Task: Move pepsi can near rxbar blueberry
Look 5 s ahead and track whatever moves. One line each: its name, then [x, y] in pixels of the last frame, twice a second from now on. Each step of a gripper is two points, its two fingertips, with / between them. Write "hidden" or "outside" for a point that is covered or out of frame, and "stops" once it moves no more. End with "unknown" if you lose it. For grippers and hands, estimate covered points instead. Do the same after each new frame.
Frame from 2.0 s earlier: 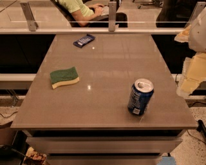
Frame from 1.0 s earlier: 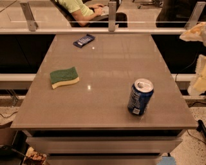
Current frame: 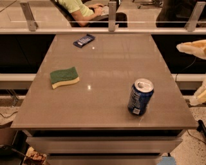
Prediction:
blue pepsi can: [141, 97] [141, 97] [141, 97] [141, 97] [141, 97] [141, 97] [141, 97] [140, 97] [140, 95] [139, 94] [138, 93]
robot gripper: [177, 47]/[191, 102] [173, 50]/[185, 104] [168, 54]/[180, 106] [162, 59]/[175, 108] [157, 64]/[171, 111] [150, 66]/[162, 112] [142, 67]/[154, 114] [139, 70]/[148, 111] [136, 74]/[141, 103] [133, 78]/[136, 96] [132, 77]/[135, 96]

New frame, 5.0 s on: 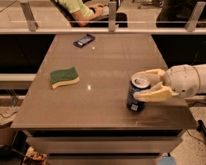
blue pepsi can: [138, 93] [136, 85] [136, 73] [133, 56] [132, 44] [127, 36] [119, 26] [112, 23] [107, 23] [102, 23] [98, 23]
robot gripper: [132, 77]/[135, 96] [131, 69]/[132, 87] [130, 56]/[130, 73] [127, 39]/[126, 54] [126, 26]/[124, 42] [121, 19]/[120, 34] [113, 10]/[112, 24] [107, 7]/[105, 20] [101, 8]/[99, 19] [97, 9]/[95, 19] [93, 10]/[90, 20]

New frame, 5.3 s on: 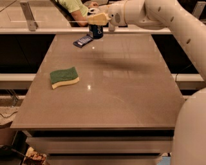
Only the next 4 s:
blue pepsi can: [95, 24] [95, 26] [95, 29] [96, 31] [95, 34] [94, 37] stops
robot gripper: [90, 11]/[88, 20] [89, 14]/[86, 22] [89, 17]/[87, 25] [90, 20]/[89, 27] [90, 23]/[88, 31] [89, 26]/[87, 33] [89, 26]/[87, 34] [89, 27]/[87, 34] [89, 28]/[86, 35]

